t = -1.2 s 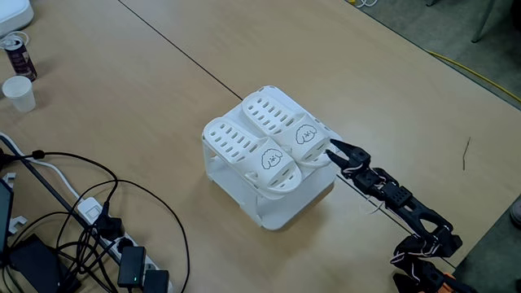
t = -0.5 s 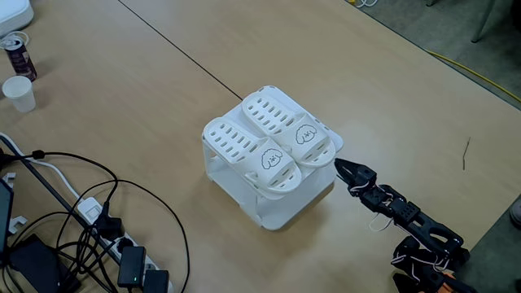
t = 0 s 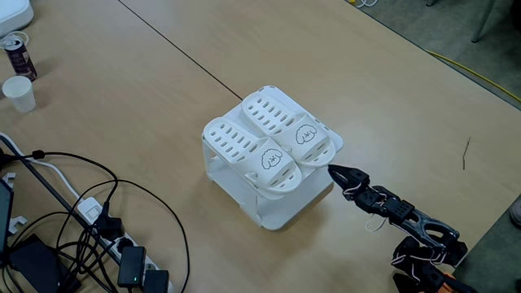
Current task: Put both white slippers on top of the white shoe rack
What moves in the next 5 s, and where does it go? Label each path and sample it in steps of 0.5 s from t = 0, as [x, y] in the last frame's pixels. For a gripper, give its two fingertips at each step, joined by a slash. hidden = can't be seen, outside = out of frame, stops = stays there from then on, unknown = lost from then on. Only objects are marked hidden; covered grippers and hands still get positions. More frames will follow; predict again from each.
gripper: [329, 166]/[329, 167] [327, 157]/[327, 158] [346, 153]/[346, 153] [360, 166]/[359, 166] [382, 166]/[382, 166] [438, 198]/[437, 198] [463, 227]/[463, 226] stops

